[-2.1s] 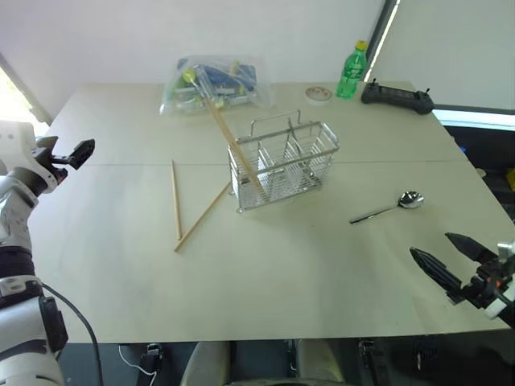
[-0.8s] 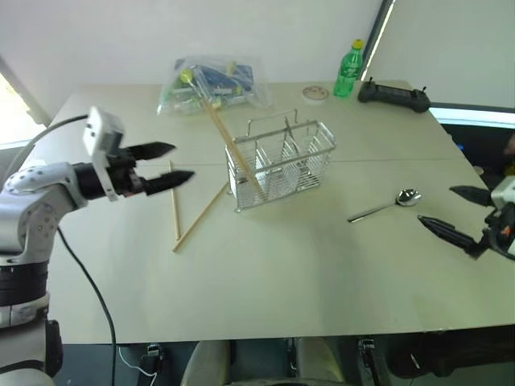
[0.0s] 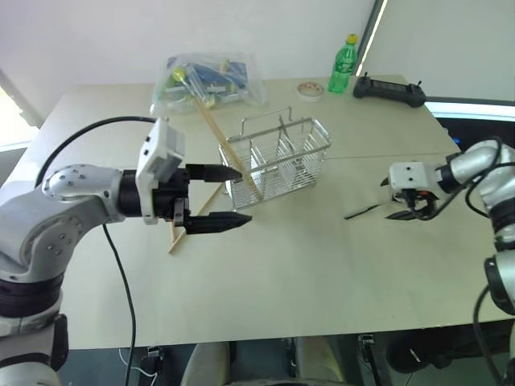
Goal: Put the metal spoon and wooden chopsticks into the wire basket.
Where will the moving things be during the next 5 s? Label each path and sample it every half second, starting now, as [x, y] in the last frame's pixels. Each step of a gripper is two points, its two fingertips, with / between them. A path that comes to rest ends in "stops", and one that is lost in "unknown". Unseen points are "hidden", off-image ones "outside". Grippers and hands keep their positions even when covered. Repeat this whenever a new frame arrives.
metal spoon: [391, 206] [386, 206] [380, 206] [373, 209] [359, 193] [334, 85] [312, 102] [306, 122] [301, 142] [307, 147] [311, 147]
left gripper: [242, 175]/[253, 218] [242, 177]/[252, 221] [240, 174]/[250, 220] [236, 164]/[247, 210] [224, 129]/[239, 172] [224, 115]/[239, 156] [217, 111]/[233, 152] [177, 106]/[198, 139] [138, 101]/[164, 126] [138, 132]/[164, 147] [156, 157]/[179, 165]
right gripper: [380, 185]/[385, 218] [377, 190]/[380, 214] [375, 197]/[376, 210] [370, 206]/[370, 210] [353, 190]/[355, 195] [331, 86]/[330, 91] [314, 100]/[313, 108] [333, 119]/[327, 143] [352, 137]/[341, 179] [349, 156]/[333, 197] [345, 176]/[327, 214]

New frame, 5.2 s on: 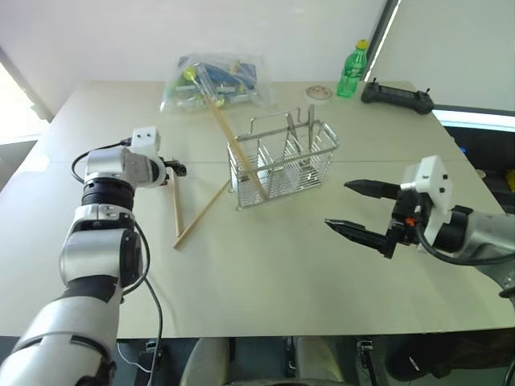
wooden chopstick: [175, 200] [175, 200] [177, 198] [160, 162] [168, 100] [227, 66] [252, 114] [264, 140] [266, 146] stops
wooden chopstick: [201, 216] [201, 216] [201, 216] [205, 217] [210, 216] stops
left gripper: [163, 166]/[185, 172] [166, 165]/[190, 170] [171, 169]/[180, 172] [150, 135]/[155, 137] [153, 65]/[160, 67] [215, 7]/[223, 8] [249, 44]/[262, 48] [241, 26]/[270, 27] [200, 60]/[220, 62] [195, 133]/[205, 139] [208, 162]/[219, 171]
right gripper: [344, 184]/[324, 220] [343, 182]/[322, 217] [342, 184]/[321, 219] [346, 183]/[324, 216] [353, 182]/[329, 214] [362, 186]/[336, 215] [367, 185]/[339, 212] [367, 181]/[339, 209] [358, 183]/[332, 212] [351, 189]/[324, 216] [354, 193]/[325, 218]

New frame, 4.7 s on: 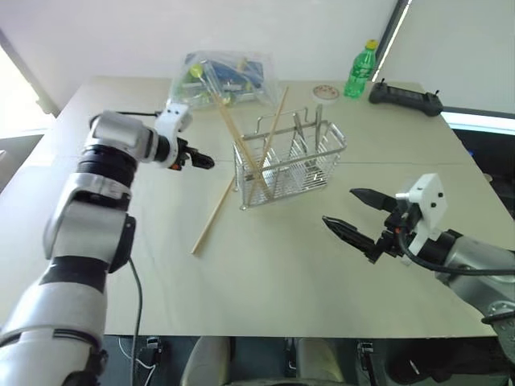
wooden chopstick: [213, 216] [213, 216] [213, 216] [213, 216] [213, 216] [213, 216] [207, 214] [194, 209] [181, 199] [151, 27] [257, 61]
left gripper: [204, 158]/[214, 165] [211, 166]/[223, 175] [215, 173]/[226, 185] [218, 183]/[228, 196] [224, 191]/[233, 205] [223, 192]/[232, 206] [216, 195]/[223, 205] [205, 195]/[209, 199] [187, 178]/[192, 181] [115, 0]/[121, 0] [257, 16]/[262, 18]
right gripper: [349, 191]/[322, 217] [357, 195]/[327, 219] [356, 195]/[326, 219] [353, 197]/[322, 219] [346, 208]/[317, 234] [339, 217]/[313, 247] [344, 208]/[315, 235] [346, 205]/[316, 232] [344, 206]/[317, 234] [348, 203]/[323, 234] [352, 203]/[325, 230]

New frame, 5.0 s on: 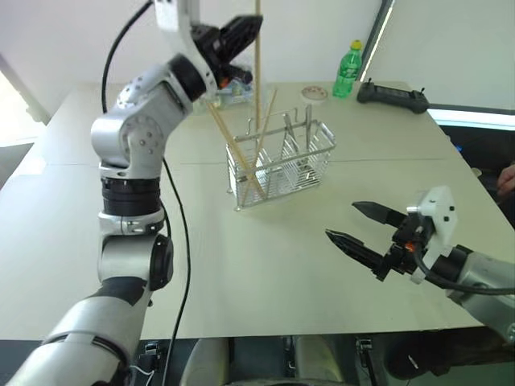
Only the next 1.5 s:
wooden chopstick: [257, 61] [259, 92] [263, 125] [260, 138]
left gripper: [257, 16]/[262, 18] [253, 48]/[268, 54] [248, 67]/[277, 79] [234, 60]/[263, 85]
right gripper: [352, 203]/[325, 230] [360, 196]/[332, 221] [366, 187]/[337, 211] [369, 179]/[340, 206]

